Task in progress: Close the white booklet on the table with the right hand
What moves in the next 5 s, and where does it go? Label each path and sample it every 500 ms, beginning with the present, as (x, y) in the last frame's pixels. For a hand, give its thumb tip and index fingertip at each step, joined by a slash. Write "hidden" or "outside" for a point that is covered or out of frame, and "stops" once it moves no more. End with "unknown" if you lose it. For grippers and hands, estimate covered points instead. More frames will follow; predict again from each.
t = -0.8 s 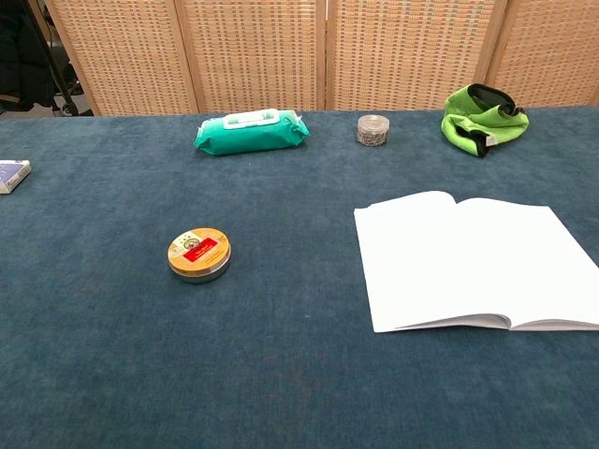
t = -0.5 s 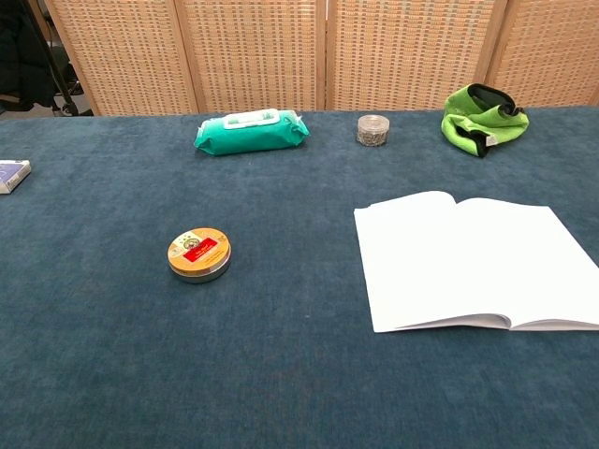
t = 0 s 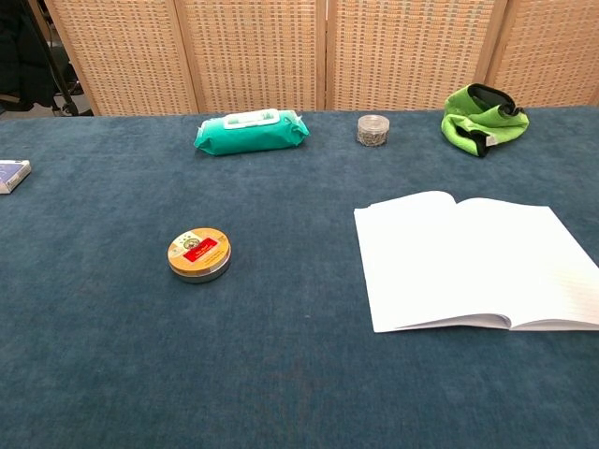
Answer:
white booklet with yellow spine: (477, 264) (477, 264) (477, 264) (477, 264) (477, 264) (477, 264) (478, 259) (484, 245) (500, 228) (526, 210) (552, 207)
right robot hand: outside (522, 329)/(436, 221) (481, 336)/(399, 243) (469, 332)/(392, 244) (462, 333)/(388, 248) (456, 335)/(384, 252) (449, 323)/(382, 244) (448, 286)/(388, 228) (484, 246)/(443, 208) (543, 215)/(531, 192) outside

